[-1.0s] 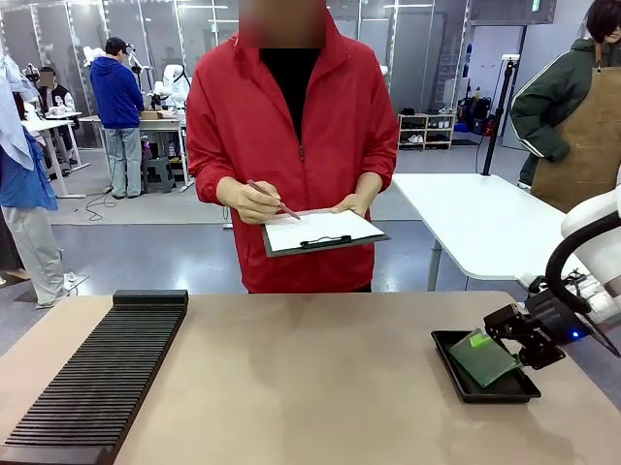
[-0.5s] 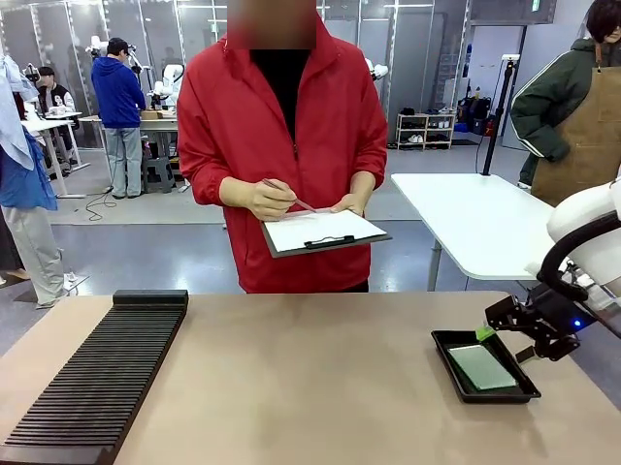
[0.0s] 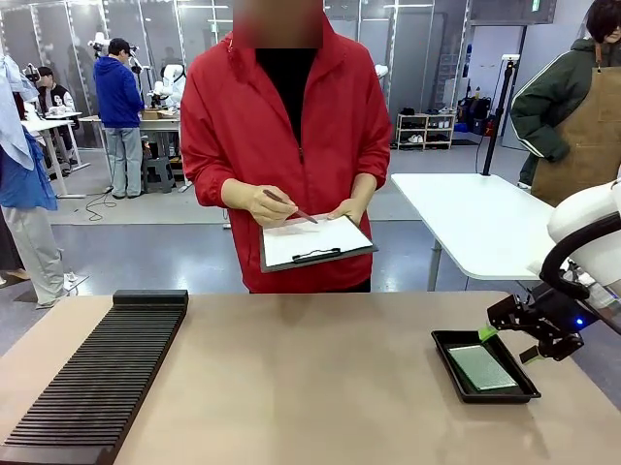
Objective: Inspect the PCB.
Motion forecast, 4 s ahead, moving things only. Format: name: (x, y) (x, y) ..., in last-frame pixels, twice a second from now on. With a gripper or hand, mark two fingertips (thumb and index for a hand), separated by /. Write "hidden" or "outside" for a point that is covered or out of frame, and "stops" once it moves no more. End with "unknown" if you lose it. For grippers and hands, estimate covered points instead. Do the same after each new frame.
clipboard with white paper: (313, 241) (315, 230) (322, 223) (332, 223) (316, 223) (305, 225) (309, 231) stops
dark red pen: (290, 206) (302, 213) (313, 218) (320, 220) (307, 220) (300, 223) (307, 231) stops
hand on the left: (293, 202)/(296, 209) (309, 210)/(303, 219) (321, 213)/(313, 223) (326, 211)/(321, 219) (316, 214)/(305, 220) (297, 217)/(282, 225) (263, 217)/(249, 234) stops
hand on the right: (328, 217)/(338, 231) (336, 213)/(340, 228) (346, 211)/(346, 227) (356, 213)/(354, 227) (346, 214)/(344, 227) (337, 215)/(337, 228) (330, 217)/(338, 231) stops
robot's right gripper: (518, 361)/(481, 338) (518, 361)/(481, 338) (518, 361)/(481, 338) (546, 341)/(514, 307) outside outside stops

